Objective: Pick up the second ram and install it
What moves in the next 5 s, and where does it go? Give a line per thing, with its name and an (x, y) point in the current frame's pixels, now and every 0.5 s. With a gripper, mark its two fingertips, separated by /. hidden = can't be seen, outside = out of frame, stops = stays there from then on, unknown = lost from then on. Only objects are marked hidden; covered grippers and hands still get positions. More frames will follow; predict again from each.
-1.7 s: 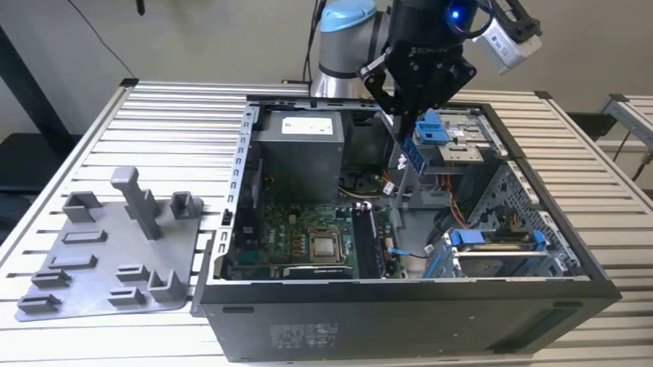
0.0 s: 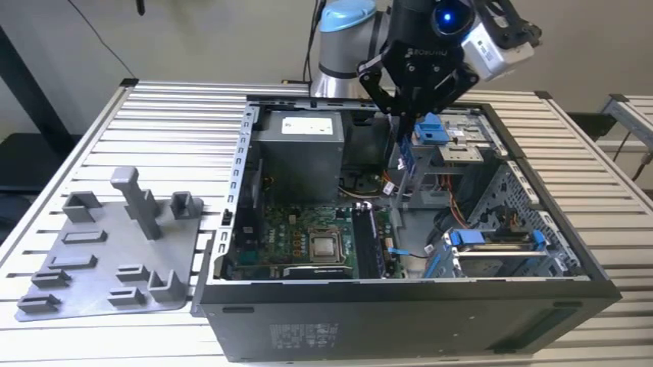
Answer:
dark RAM stick: (403, 142) (402, 143) (401, 145) (400, 147) (398, 148) (398, 150) (397, 152) (396, 157) (396, 162) (395, 165) (394, 168)
gripper: (403, 136)/(400, 136) (403, 137)/(400, 137) (401, 137)/(398, 137) (398, 138)/(394, 138) (397, 140)/(393, 140) (396, 140)/(393, 140) (396, 144)/(393, 144) (396, 149)/(393, 149) (396, 152)/(393, 152) (395, 155)/(392, 155) (394, 157)/(391, 157)

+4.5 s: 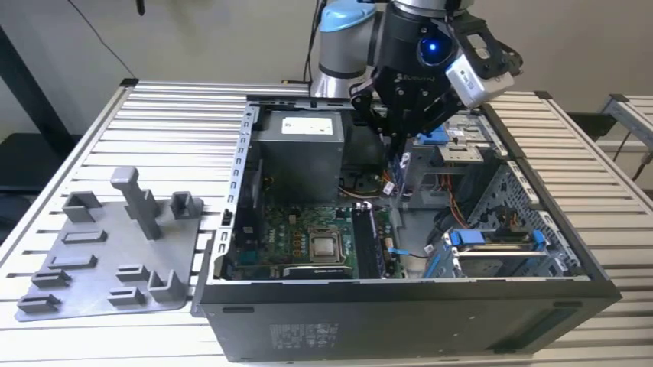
dark RAM stick: (395, 165) (394, 168) (394, 171) (394, 173) (394, 175) (393, 176) (393, 178) (392, 183) (391, 188) (390, 193) (389, 198)
gripper: (395, 155)/(392, 155) (394, 157)/(391, 157) (394, 159)/(391, 159) (394, 160)/(390, 160) (393, 162)/(390, 162) (393, 163)/(390, 163) (393, 164)/(390, 164) (392, 168)/(389, 168) (391, 172)/(388, 172) (390, 177)/(387, 177) (389, 182)/(386, 182)

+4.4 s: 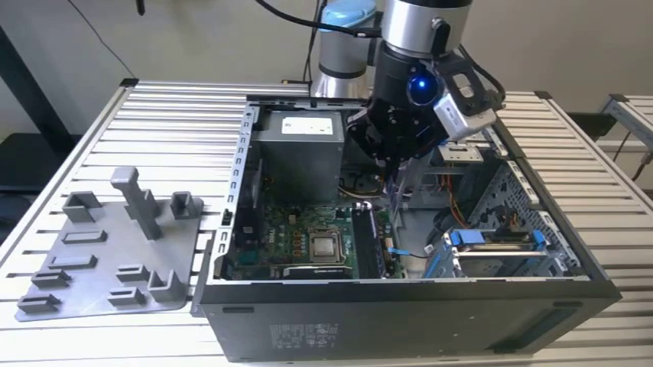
dark RAM stick: (390, 192) (389, 197) (388, 202) (387, 206) (384, 209) (381, 212) (378, 215) (376, 219) (374, 224) (374, 228) (374, 231)
gripper: (390, 176)/(387, 176) (389, 181)/(386, 181) (388, 185)/(385, 185) (389, 187)/(386, 187) (388, 191)/(385, 191) (384, 194)/(381, 194) (380, 197)/(377, 197) (378, 200)/(376, 200) (377, 204)/(374, 204) (376, 207)/(373, 207) (375, 213)/(372, 213)

